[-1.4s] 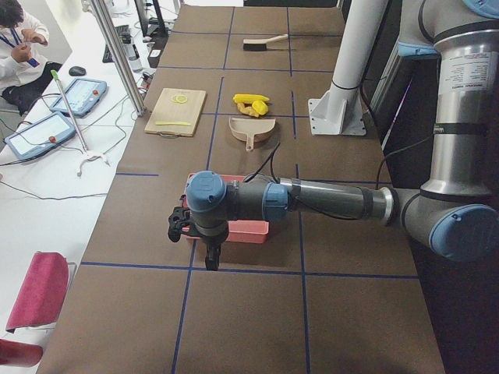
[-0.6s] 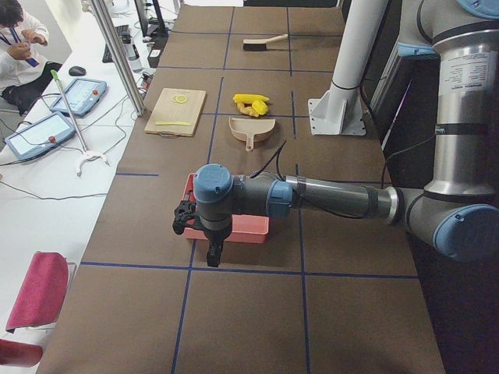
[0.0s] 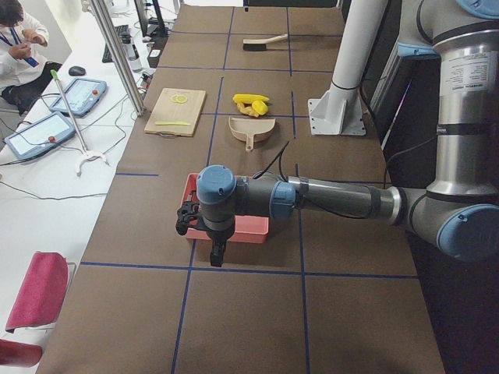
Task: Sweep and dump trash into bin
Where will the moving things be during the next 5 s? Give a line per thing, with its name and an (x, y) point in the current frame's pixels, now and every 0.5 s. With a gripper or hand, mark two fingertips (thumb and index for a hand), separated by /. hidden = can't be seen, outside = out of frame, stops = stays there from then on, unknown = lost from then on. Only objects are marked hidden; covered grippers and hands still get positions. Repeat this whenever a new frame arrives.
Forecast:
hand brush with black bristles: (261, 43) (261, 43) (261, 43) (261, 43) (261, 43) (261, 43) (261, 44) (258, 47) (253, 52) (247, 61) (249, 70)
robot's left gripper: (220, 262)/(226, 234) (218, 259)/(224, 231) (219, 260)/(225, 232) (219, 243)/(226, 217) (229, 182)/(242, 165) (228, 149)/(245, 139) (236, 140)/(254, 134) (235, 140)/(255, 137) (239, 142)/(258, 140) (241, 145)/(259, 143) (246, 147)/(255, 146)
robot's right gripper: (247, 11)/(249, 5) (258, 23)/(258, 18) (267, 32)/(268, 27) (272, 38)/(273, 32) (275, 42)/(276, 35) (277, 44)/(277, 37) (278, 45)/(278, 39) (278, 45)/(278, 43) (271, 53)/(271, 51) (265, 61)/(265, 59) (268, 69)/(268, 67)

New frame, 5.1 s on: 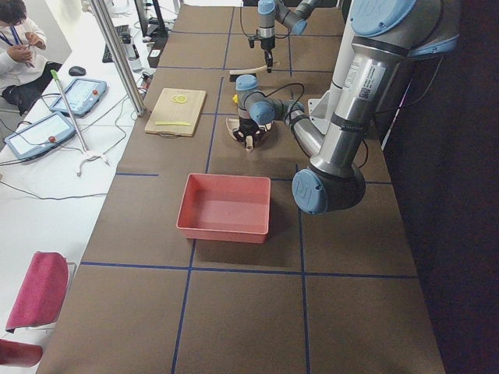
beige dustpan: (249, 130) (248, 129) (246, 129) (245, 128) (244, 127) (243, 126) (247, 124) (250, 121) (249, 118) (247, 115) (245, 111)
hand brush with black bristles: (249, 72) (254, 77) (258, 82) (263, 86) (263, 87) (263, 87) (262, 88) (260, 88) (258, 88) (256, 89) (253, 83)
robot's left gripper: (247, 147)/(254, 146) (246, 145)/(253, 145) (246, 143)/(253, 142) (244, 143)/(250, 142) (240, 143)/(247, 143) (241, 141)/(247, 141) (246, 138)/(253, 138) (250, 133)/(257, 133) (250, 127)/(257, 126) stops
robot's right gripper: (270, 71)/(269, 70) (273, 78)/(273, 76) (279, 84)/(278, 81) (282, 86)/(282, 83) (284, 87)/(284, 85) (284, 88)/(283, 85) (283, 90)/(282, 87) (282, 93)/(281, 91) (281, 96)/(280, 94) (281, 96)/(280, 93) (277, 87)/(277, 85)

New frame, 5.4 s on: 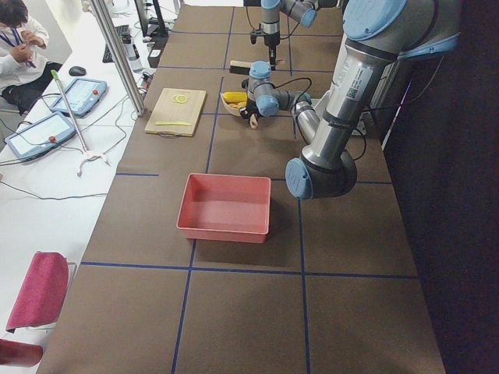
beige dustpan: (242, 107) (225, 123) (208, 139) (200, 159) (200, 182) (200, 205) (201, 207) (213, 185) (227, 159) (240, 133) (247, 128)
hand brush with black bristles: (249, 66) (245, 51) (241, 36) (239, 28) (239, 27) stops
yellow corn cob: (241, 97) (224, 112) (208, 126) (206, 147) (218, 172) (231, 198) (237, 194) stops
lumpy yellow toy vegetable: hidden hidden hidden (218, 154) (221, 181) (225, 207) (218, 208) stops
tan ginger root: (240, 105) (225, 121) (209, 138) (203, 157) (207, 181) (211, 204) hidden hidden hidden (207, 196) (207, 196)
robot's left gripper: (249, 121)/(255, 121) (239, 122)/(245, 121) (224, 146)/(232, 143) (221, 195)/(231, 193) (207, 222)/(217, 223) (187, 217)/(197, 222) (184, 213)/(194, 219) (201, 200)/(212, 202) (209, 164)/(218, 164) (231, 147)/(239, 147) (245, 142)/(252, 143)
robot's right gripper: (273, 68)/(273, 66) (265, 51)/(265, 48) (259, 34)/(260, 31) (259, 29)/(259, 26) stops

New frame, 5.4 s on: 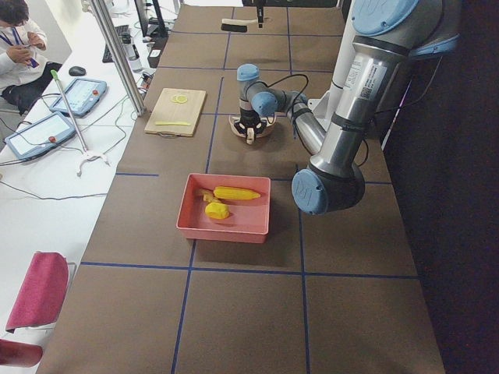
hand brush with black bristles: (240, 24) (239, 25) (238, 26) (239, 27) (242, 27) (248, 31) (253, 36) (257, 40) (259, 42) stops
robot's left gripper: (248, 139)/(255, 139) (250, 139)/(257, 139) (247, 137)/(254, 137) (238, 127)/(258, 129) (229, 129)/(250, 128) (215, 161)/(234, 154) (212, 179)/(227, 166) (212, 180)/(227, 166) (212, 180)/(227, 166) (212, 180)/(226, 166) (206, 185)/(220, 170)
robot's right gripper: (261, 26)/(260, 24) (259, 29)/(258, 26) (258, 29)/(258, 27) (258, 29)/(258, 27) (261, 29)/(260, 26) (266, 33)/(266, 30) (271, 38)/(271, 36) (274, 39)/(274, 38) (277, 41)/(277, 40) (277, 42)/(276, 38) (269, 31)/(268, 26)

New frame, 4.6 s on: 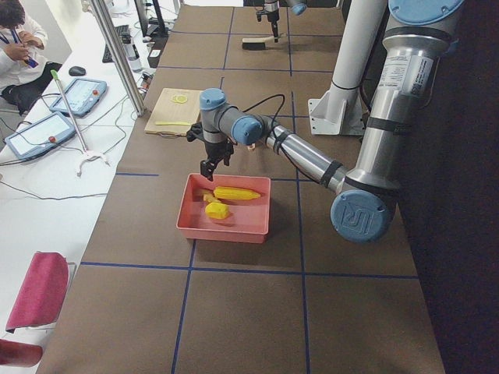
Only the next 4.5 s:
hand on the right: (23, 38)/(21, 42) (23, 39)/(21, 43) (23, 39)/(21, 43) (24, 39)/(22, 43) (24, 40)/(22, 43) (27, 41)/(25, 45) (32, 43)/(31, 48) (34, 44)/(33, 48) (32, 42)/(31, 45) (30, 39)/(28, 41)
robot's left gripper: (211, 180)/(226, 166) (205, 189)/(219, 173) (200, 222)/(209, 198) (203, 247)/(211, 222) (208, 252)/(215, 226) (209, 251)/(216, 225) (212, 253)/(219, 227) (217, 257)/(223, 231) (216, 251)/(223, 225) (213, 247)/(220, 221)
robot's right gripper: (277, 41)/(276, 36) (267, 29)/(267, 24) (262, 17)/(262, 11) (258, 7)/(257, 0) (261, 5)/outside (260, 5)/outside (258, 6)/outside (255, 5)/outside stops

